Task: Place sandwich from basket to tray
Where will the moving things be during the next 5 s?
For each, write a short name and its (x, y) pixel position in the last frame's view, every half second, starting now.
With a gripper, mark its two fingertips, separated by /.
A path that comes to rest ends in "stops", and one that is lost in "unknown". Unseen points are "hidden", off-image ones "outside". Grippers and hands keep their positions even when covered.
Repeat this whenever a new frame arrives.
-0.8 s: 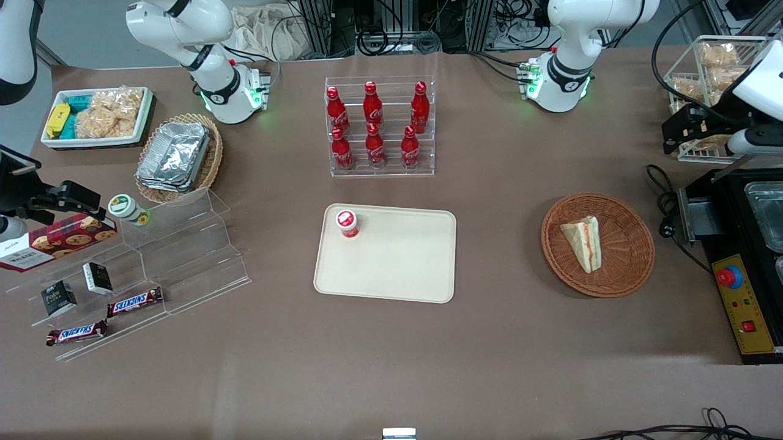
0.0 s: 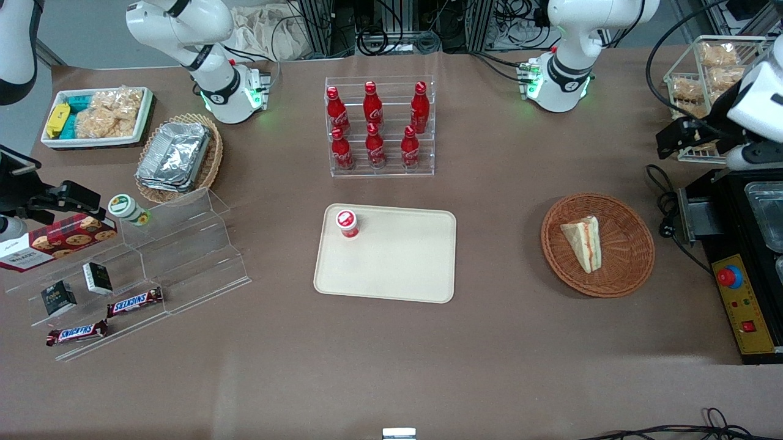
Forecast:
wrapped triangular sandwich: (584, 242) (584, 242) (584, 242) (584, 242) (584, 242) (584, 242) (596, 240) (581, 233) (519, 225) (456, 216) hidden
gripper: (662, 163)/(714, 157) (652, 214)/(693, 202) (610, 240)/(643, 228) (587, 243)/(618, 231) (581, 247)/(610, 235) (581, 245)/(597, 239) (591, 246)/(604, 242) (611, 216)/(628, 213) (528, 166)/(547, 164) (448, 201)/(467, 199) (416, 247)/(432, 246)

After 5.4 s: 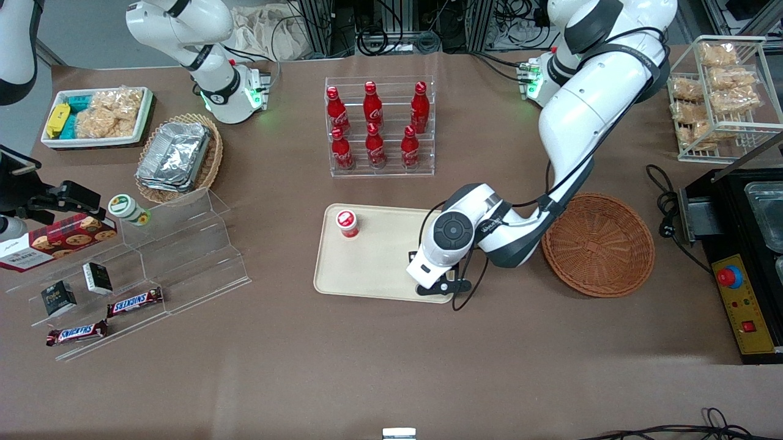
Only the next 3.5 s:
gripper: (426, 265)/(440, 264) (421, 267)/(445, 264) (435, 260)/(472, 254) (499, 224)/(546, 219) (610, 203)/(663, 201) (658, 171)/(711, 168) (654, 158)/(708, 157) (657, 167)/(710, 167)

